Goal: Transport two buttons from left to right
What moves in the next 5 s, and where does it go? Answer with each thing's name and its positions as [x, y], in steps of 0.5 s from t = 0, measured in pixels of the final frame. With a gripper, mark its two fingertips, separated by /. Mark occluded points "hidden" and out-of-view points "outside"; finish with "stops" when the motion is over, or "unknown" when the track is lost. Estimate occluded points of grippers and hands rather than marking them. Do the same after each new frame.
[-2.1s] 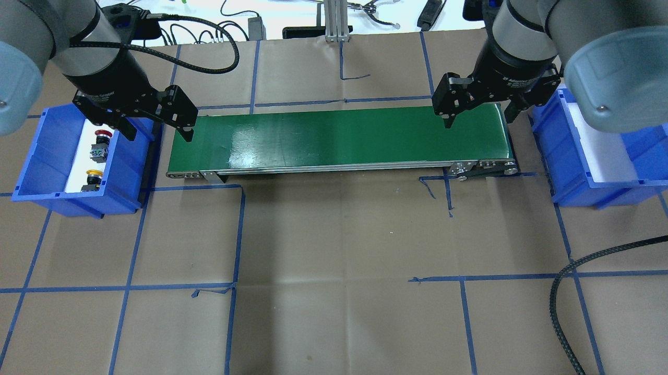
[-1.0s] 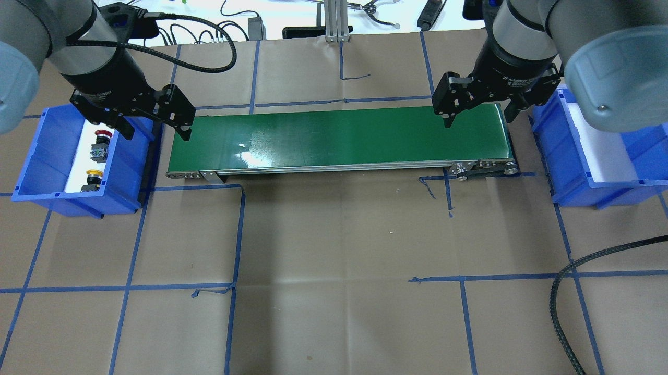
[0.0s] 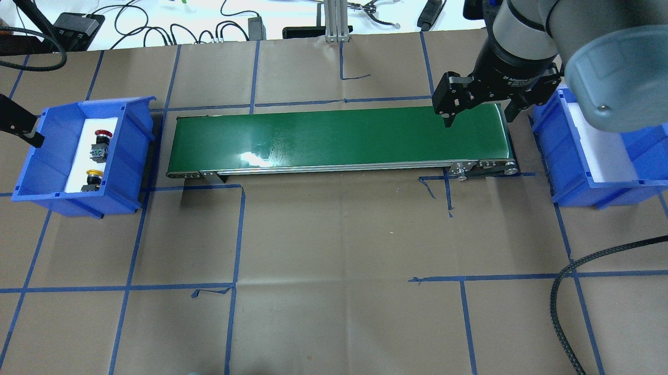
yellow-capped push button: [92, 183] [92, 183] [92, 183] [92, 183] [92, 183] [92, 183] [88, 181] [51, 155] [55, 126] [144, 115] [207, 129]
robot's left gripper: outside/[40, 143] outside/[18, 159] [5, 169]/[46, 164] [41, 173]/[79, 170] [64, 188]/[101, 185] [75, 195]/[109, 192] [84, 192]/[100, 191] [49, 166]/[66, 165] [53, 134]/[71, 133] [144, 124]/[162, 123] [206, 136]/[222, 136]
robot's right gripper: [448, 122]/[504, 118] [449, 121]/[505, 117] [451, 121]/[507, 118] [451, 124]/[508, 120] [451, 127]/[506, 122] [451, 127]/[507, 122] [451, 127]/[506, 122] [451, 128]/[507, 123] [451, 129]/[507, 125] [451, 133]/[506, 128] [451, 136]/[506, 131]

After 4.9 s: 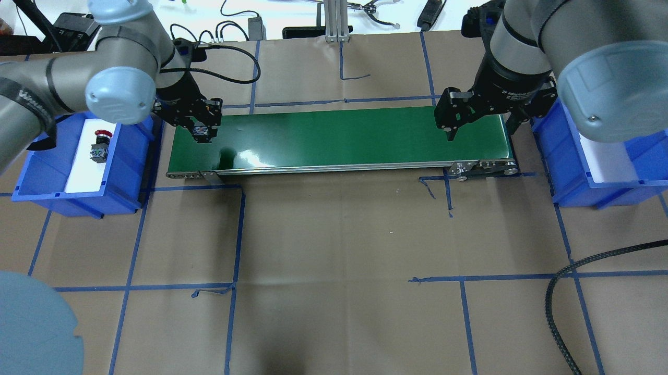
yellow-capped push button: [204, 126] [215, 137] [229, 142] [239, 140] [249, 138] [259, 137] [269, 137] [279, 136] [289, 135] [299, 134] [308, 134]
robot's left gripper: [197, 133]/[214, 133] [211, 142]/[228, 142] [194, 133]/[231, 130] [172, 106]/[214, 102] [127, 98]/[170, 94] [52, 113]/[94, 111] [38, 130]/[77, 127] [57, 137]/[93, 135] [74, 145]/[107, 143] [82, 150]/[115, 148] [87, 150]/[115, 148]

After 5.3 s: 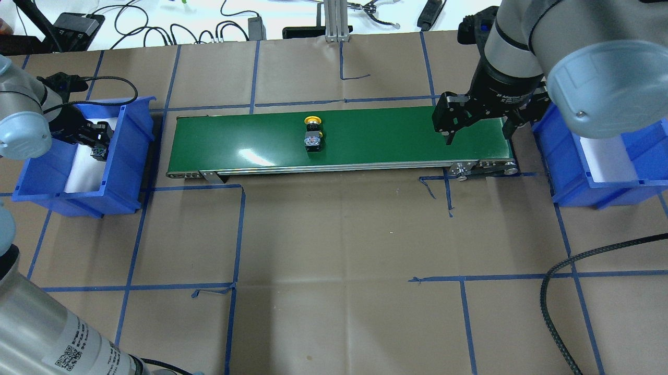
yellow-capped push button: [313, 133] [323, 133] [333, 132] [343, 132] [353, 131] [362, 131] [372, 131] [382, 130] [391, 130] [400, 130] [409, 130]
red-capped push button: [101, 145] [88, 137] [88, 127] [99, 114] [111, 101] [158, 108] [184, 129] [200, 141] [209, 145] [218, 146] [227, 145]
robot's left gripper: [97, 148]/[115, 147] [89, 141]/[104, 140] [55, 128]/[71, 127] [43, 119]/[60, 117] [97, 104]/[116, 101] [154, 112]/[171, 109] [183, 137]/[199, 133] [192, 145]/[208, 141] [176, 138]/[211, 129] [151, 129]/[194, 118] [144, 142]/[195, 133]
robot's right gripper: [449, 139]/[502, 135] [449, 139]/[502, 134] [448, 138]/[502, 134] [448, 138]/[502, 134] [443, 140]/[494, 136] [431, 112]/[478, 109] [422, 107]/[466, 104] [409, 112]/[450, 112] [407, 117]/[446, 118] [406, 122]/[444, 123] [405, 122]/[443, 123]

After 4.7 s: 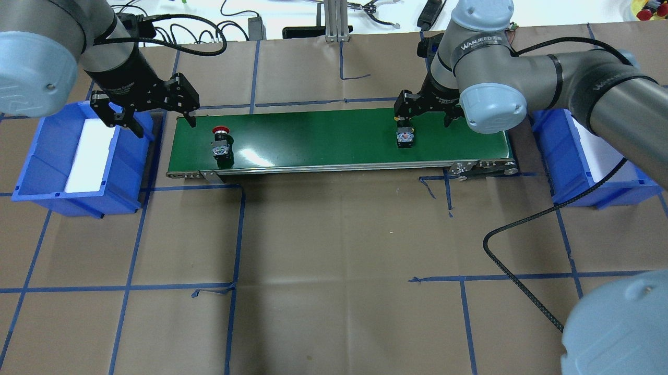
yellow-capped push button: [404, 130] [413, 130] [422, 130] [442, 104] [474, 79] [566, 72] [622, 87] [616, 132] [611, 152] [604, 164] [600, 166]
red-capped push button: [222, 146] [230, 145] [239, 145] [247, 144] [255, 144] [265, 143] [274, 143] [283, 142] [292, 142] [301, 141] [309, 141]
robot's left gripper: [146, 134]/[193, 123] [143, 146]/[195, 136] stops
robot's right gripper: [405, 122]/[444, 123] [404, 128]/[441, 128] [404, 137]/[439, 138] [421, 121]/[437, 120] [459, 78]/[477, 78] [554, 61]/[574, 61] [616, 91]/[636, 90] [603, 138]/[621, 137] [597, 158]/[614, 158] [590, 171]/[607, 171] [586, 167]/[616, 168]

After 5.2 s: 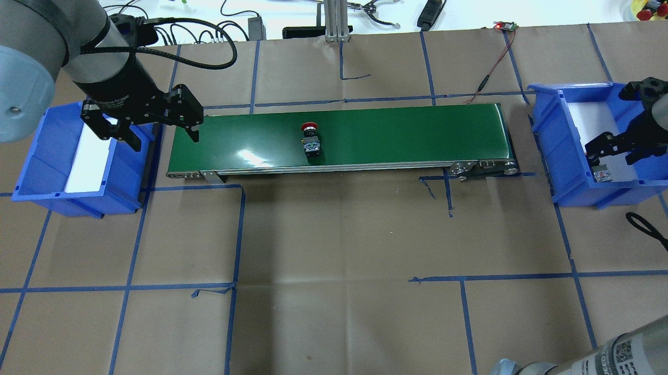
red-capped push button: [311, 141] [319, 140] [328, 139] [337, 139] [346, 138] [355, 138] [364, 138] [374, 137] [384, 137] [393, 137] [403, 136]
robot's right gripper: [589, 159]/[627, 160] [613, 107]/[658, 105] [580, 61]/[628, 64] [504, 54]/[553, 57] [460, 86]/[507, 91] [454, 101]/[499, 106] [454, 102]/[499, 106] [454, 101]/[499, 106] [449, 107]/[492, 111] [440, 111]/[482, 116] [435, 112]/[475, 117]

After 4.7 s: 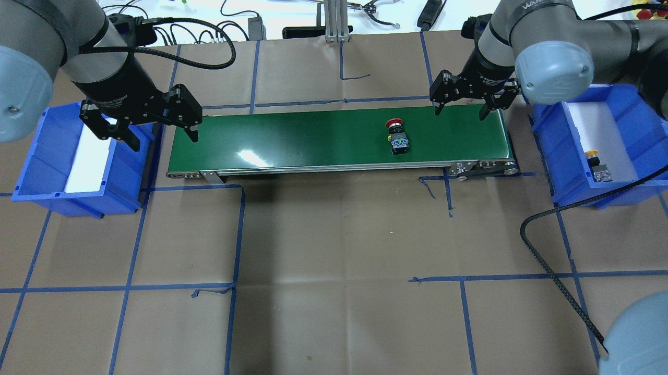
red-capped push button: [398, 136] [407, 136] [416, 135] [427, 135] [438, 133] [463, 117] [527, 75] [609, 72] [613, 104] [600, 120] [589, 126]
robot's right gripper: [438, 111]/[479, 116] [428, 113]/[468, 117] [419, 121]/[457, 125] [417, 132]/[455, 135] [423, 141]/[451, 143] [440, 132]/[457, 132] [511, 81]/[532, 80] [599, 80]/[620, 77] [599, 113]/[617, 110] [587, 129]/[604, 127] [579, 136]/[596, 134]

